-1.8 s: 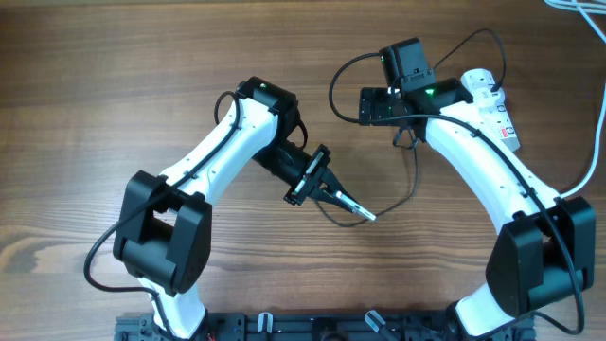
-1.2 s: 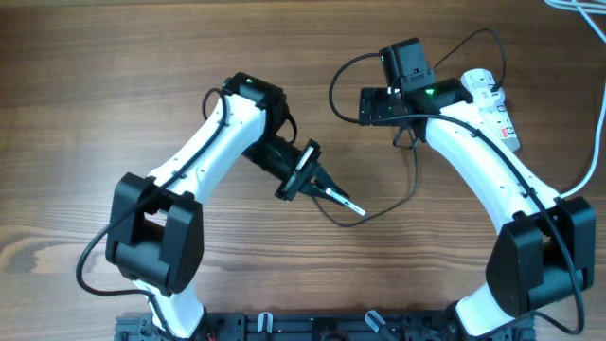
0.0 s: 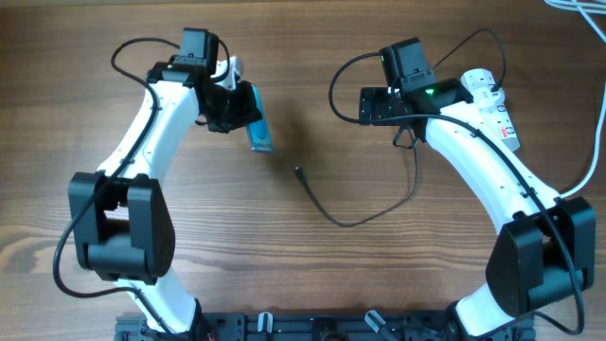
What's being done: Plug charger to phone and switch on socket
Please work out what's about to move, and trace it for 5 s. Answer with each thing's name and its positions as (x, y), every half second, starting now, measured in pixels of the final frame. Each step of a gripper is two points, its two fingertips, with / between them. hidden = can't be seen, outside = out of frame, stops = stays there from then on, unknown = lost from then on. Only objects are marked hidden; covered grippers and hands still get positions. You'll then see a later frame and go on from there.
blue-screen Galaxy smartphone: (257, 117) (236, 115) (232, 110) (234, 107) (234, 107) (234, 107) (234, 108) (234, 106) (231, 99) (226, 88) (230, 81)
black charging cable: (413, 143) (413, 143) (413, 143) (413, 143) (419, 139) (426, 134) (428, 133) (431, 130) (421, 127) (399, 124) (386, 116)
robot's left gripper: (259, 118)/(260, 117) (225, 109)/(225, 108) (240, 105)/(240, 105) (240, 104)/(240, 104) (240, 104)/(240, 104) (240, 105)/(240, 104) (240, 104)/(240, 104) (240, 104)/(240, 104) (239, 100)/(239, 100) (233, 85)/(233, 85) (237, 77)/(237, 77)
robot's right gripper: (368, 106)/(414, 107) (368, 106)/(414, 107) (334, 105)/(363, 104) (289, 196)/(306, 184) (319, 193)/(340, 177) (341, 157)/(362, 150) (351, 149)/(352, 149) (355, 149)/(356, 149) (344, 162)/(345, 162) (289, 161)/(289, 161) (262, 154)/(262, 154)

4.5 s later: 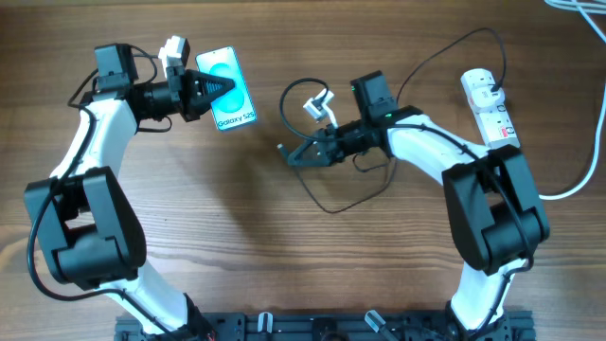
blue-screen Galaxy smartphone: (226, 88) (230, 81) (235, 77) (227, 74) (222, 72) (221, 70) (224, 68) (224, 68) (223, 67) (222, 69) (223, 77)
black charging cable: (399, 124) (386, 116) (383, 114) (381, 111) stops
robot's left gripper: (233, 85)/(233, 85) (237, 77)/(237, 77) (243, 73)/(243, 73) (239, 73)/(239, 72) (230, 68)/(230, 68) (229, 67)/(229, 67) (232, 65)/(232, 64) (232, 64)/(232, 63) (231, 64)/(231, 63) (231, 63)/(231, 63) (233, 76)/(233, 76)
robot's right gripper: (289, 161)/(289, 161) (262, 154)/(262, 154) (254, 150)/(254, 150) (252, 142)/(252, 142) (251, 134)/(251, 134) (250, 130)/(250, 130) (249, 131)/(249, 131) (251, 137)/(251, 137) (250, 129)/(250, 129) (249, 127)/(249, 127) (246, 136)/(247, 136)

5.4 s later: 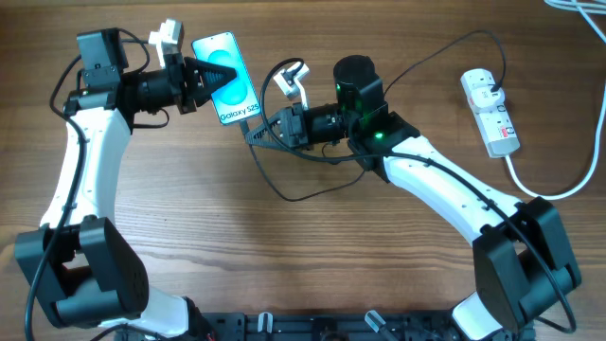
blue-screen Galaxy smartphone: (226, 78) (237, 84) (247, 88) (246, 79) (247, 75) (246, 74) (249, 76) (262, 81) (274, 85) (274, 84) (277, 89)
black charging cable: (379, 111) (382, 114) (386, 116) (385, 112) (385, 111) (384, 111) (386, 112) (391, 115) stops
robot's left gripper: (236, 76)/(236, 75) (251, 86)/(251, 85) (258, 86)/(258, 85) (255, 72)/(255, 71) (255, 71)/(255, 71) (256, 72)/(256, 72) (259, 74)/(259, 74) (278, 82)/(278, 82) (283, 82)/(283, 82) stops
robot's right gripper: (248, 137)/(248, 137) (247, 122)/(255, 124) (247, 122)/(260, 122) (258, 138)/(262, 138) (260, 138)/(260, 138) (258, 137)/(259, 137) (260, 120)/(263, 119) (281, 105)/(282, 104) (280, 115)/(281, 115) stops

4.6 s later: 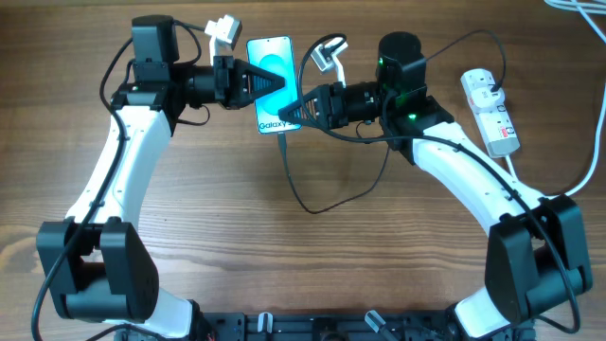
blue-screen Galaxy smartphone: (274, 84) (278, 90) (301, 108) (310, 130) (306, 139) stops
black charging cable: (394, 116) (395, 118) (403, 127) (408, 137) stops
robot's left gripper: (283, 82)/(283, 82) (282, 86)/(282, 77) (225, 121)/(256, 97) (211, 127)/(248, 106) (212, 127)/(250, 107) (212, 127)/(250, 107) (212, 127)/(249, 108) (217, 126)/(244, 113) (265, 122)/(265, 122) (279, 142)/(303, 140) (265, 143)/(307, 139)
robot's right gripper: (281, 116)/(281, 116) (280, 114)/(280, 114) (309, 133)/(310, 133) (309, 156)/(310, 156) (305, 158)/(315, 160) (303, 157)/(316, 160) (297, 155)/(316, 161) (307, 154)/(331, 159) (405, 130)/(405, 130) (478, 112)/(516, 129) (500, 109)/(543, 130)

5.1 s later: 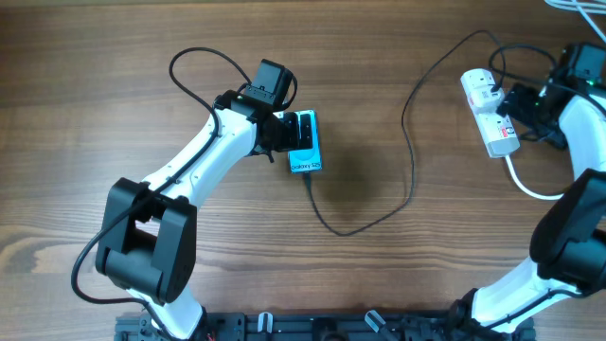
robot's right gripper: (509, 110)/(550, 133) (507, 111)/(543, 136) (509, 103)/(544, 127) (510, 102)/(545, 126) (507, 108)/(542, 132) (505, 107)/(540, 131) (505, 110)/(538, 134) (503, 106)/(536, 130) (502, 108)/(535, 133) (500, 111)/(534, 136) (491, 122)/(529, 140)

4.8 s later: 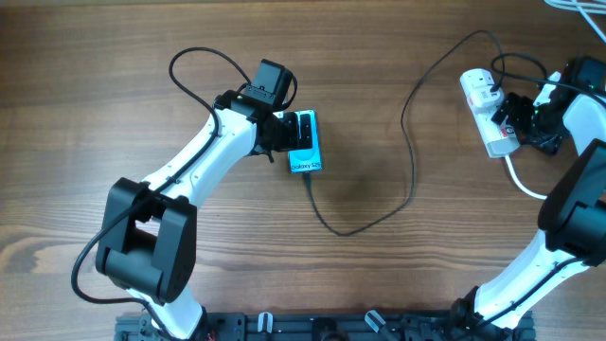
robot's left gripper: (264, 143)/(307, 139) (264, 143)/(307, 139) (264, 143)/(307, 139) (264, 143)/(307, 139) (264, 143)/(307, 139) (264, 140)/(307, 136) (252, 98)/(300, 97) (249, 125)/(294, 125) (230, 157)/(274, 155) (215, 187)/(253, 179) (210, 213)/(245, 202)
robot's right gripper: (493, 120)/(530, 141) (499, 119)/(539, 137) (494, 111)/(535, 126) (486, 118)/(530, 126) (492, 104)/(536, 111) stops

